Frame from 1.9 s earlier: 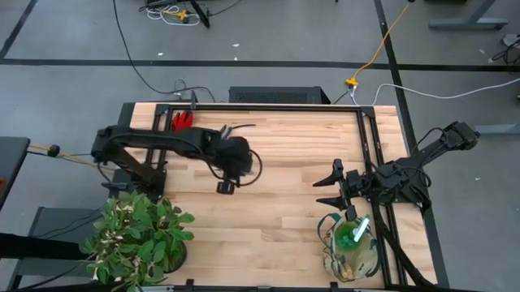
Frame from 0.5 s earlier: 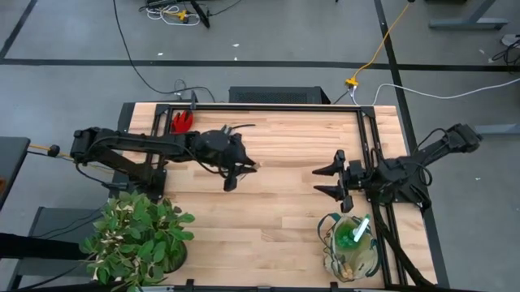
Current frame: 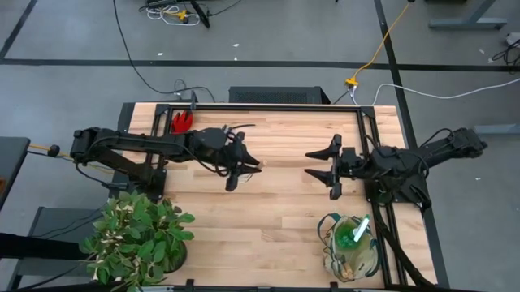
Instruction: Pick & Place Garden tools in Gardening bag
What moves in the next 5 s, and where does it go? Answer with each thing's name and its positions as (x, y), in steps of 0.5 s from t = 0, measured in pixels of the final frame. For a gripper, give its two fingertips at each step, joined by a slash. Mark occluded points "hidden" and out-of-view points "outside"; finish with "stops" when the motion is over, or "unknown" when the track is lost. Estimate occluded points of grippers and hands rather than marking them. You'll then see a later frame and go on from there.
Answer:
wooden-handled hand rake: (254, 170) (260, 167) (263, 165) stops
robot's left gripper: (262, 165)/(261, 170) (267, 160)/(266, 165) (269, 157)/(268, 162) (269, 156)/(269, 161) stops
robot's right gripper: (305, 169)/(306, 155) (293, 163)/(294, 149) (285, 161)/(284, 146) (270, 161)/(269, 146) (265, 156)/(264, 142) (263, 157)/(263, 143) (263, 158)/(263, 144) (263, 156)/(263, 146) (263, 157)/(263, 151) stops

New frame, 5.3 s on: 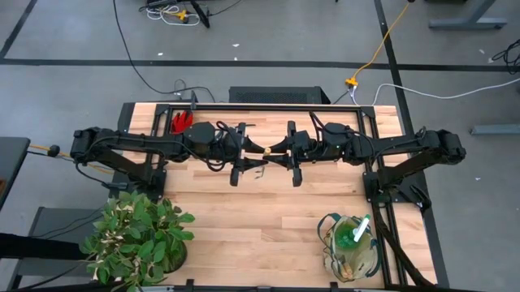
wooden-handled hand rake: (264, 162) (270, 162) (277, 159) (284, 157) (301, 155) (318, 153) (334, 154) (354, 151) (362, 153) (351, 169) (352, 180)
robot's left gripper: (269, 152)/(268, 162) (266, 151)/(265, 159) (261, 144)/(261, 150) (261, 146)/(261, 148) (261, 147)/(261, 147) (261, 146)/(261, 147) (261, 144)/(261, 144) (261, 142)/(261, 142) stops
robot's right gripper: (263, 157)/(263, 152) (270, 157)/(269, 152) (276, 155)/(276, 150) (283, 151)/(283, 146) (300, 151)/(300, 146) (319, 150)/(319, 144) (335, 150)/(334, 145) (356, 148)/(355, 143) (363, 152)/(362, 147) (356, 165)/(354, 160) (356, 177)/(353, 173)

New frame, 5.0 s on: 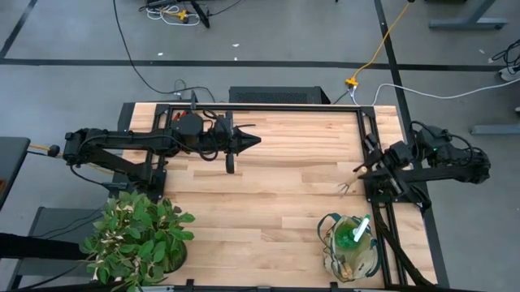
wooden-handled hand rake: (352, 180) (354, 187) (354, 197) (351, 207) (351, 218) (352, 235) (353, 254) (350, 262) (346, 264) (344, 264) (340, 259)
robot's right gripper: (356, 177)/(353, 173) (359, 185)/(356, 181) (358, 195)/(354, 192) (356, 205)/(352, 202) (356, 216)/(352, 213) (361, 232)/(357, 229) (361, 255)/(357, 252) (358, 265)/(354, 262) (353, 265)/(349, 262) (353, 266)/(348, 261) (354, 266)/(345, 257)

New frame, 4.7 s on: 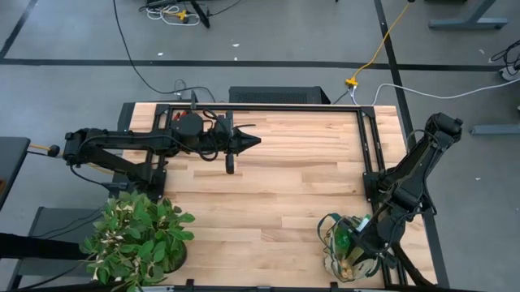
wooden-handled hand rake: (343, 264) (339, 256) (338, 253) (338, 249) (337, 246) stops
robot's left gripper: (261, 140)/(261, 140) (261, 140)/(261, 140) (261, 140)/(261, 140) (261, 140)/(261, 140) (261, 140)/(261, 140) (261, 140)/(261, 140) (261, 140)/(261, 140) (260, 133)/(260, 134) (254, 125)/(254, 126) (243, 122)/(246, 126) (235, 127)/(240, 135)
robot's right gripper: (353, 265)/(346, 260) (354, 266)/(344, 258) (344, 254)/(338, 247) (336, 234)/(331, 227) (332, 219)/(329, 212) (324, 196)/(322, 189) (315, 171)/(315, 164) (313, 151)/(314, 145) (314, 141)/(315, 136) (315, 136)/(316, 131) (313, 138)/(317, 127)

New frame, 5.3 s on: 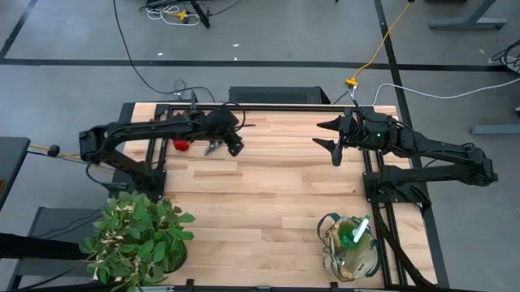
green-handled pruning shears: (219, 140) (219, 140) (219, 140) (219, 140) (219, 140) (219, 140) (218, 140) (218, 140) (222, 137) (231, 129) (241, 121)
robot's left gripper: (236, 131)/(242, 138) (221, 136)/(230, 142) (220, 132)/(228, 139) (222, 134)/(229, 141) (221, 136)/(228, 143) (221, 136)/(229, 144) (223, 137)/(228, 142) (224, 138)/(227, 141) (225, 138)/(227, 140) (228, 136)/(230, 138) (245, 125)/(247, 127)
robot's right gripper: (313, 139)/(317, 126) (312, 137)/(316, 123) (313, 130)/(319, 118) stops

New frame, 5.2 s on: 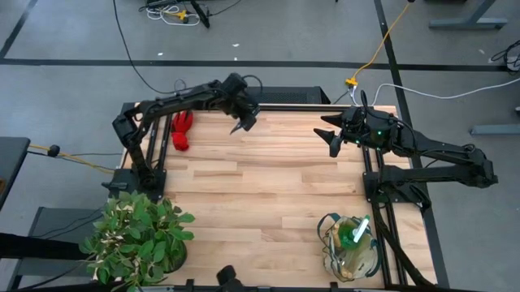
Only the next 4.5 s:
green-handled pruning shears: (245, 118) (260, 109) (273, 105) (282, 108) (287, 110) stops
robot's left gripper: (253, 118)/(254, 120) (268, 105)/(269, 107) (278, 106)/(278, 109) (285, 112)/(283, 115) (288, 117)/(286, 121) (290, 117)/(288, 120) stops
robot's right gripper: (314, 129)/(321, 118) (314, 126)/(321, 114) (314, 120)/(321, 108) (317, 111)/(325, 100) (318, 109)/(325, 98) (304, 107)/(310, 95) (301, 103)/(306, 91) (294, 104)/(300, 94) (292, 104)/(297, 97) (293, 103)/(295, 99)

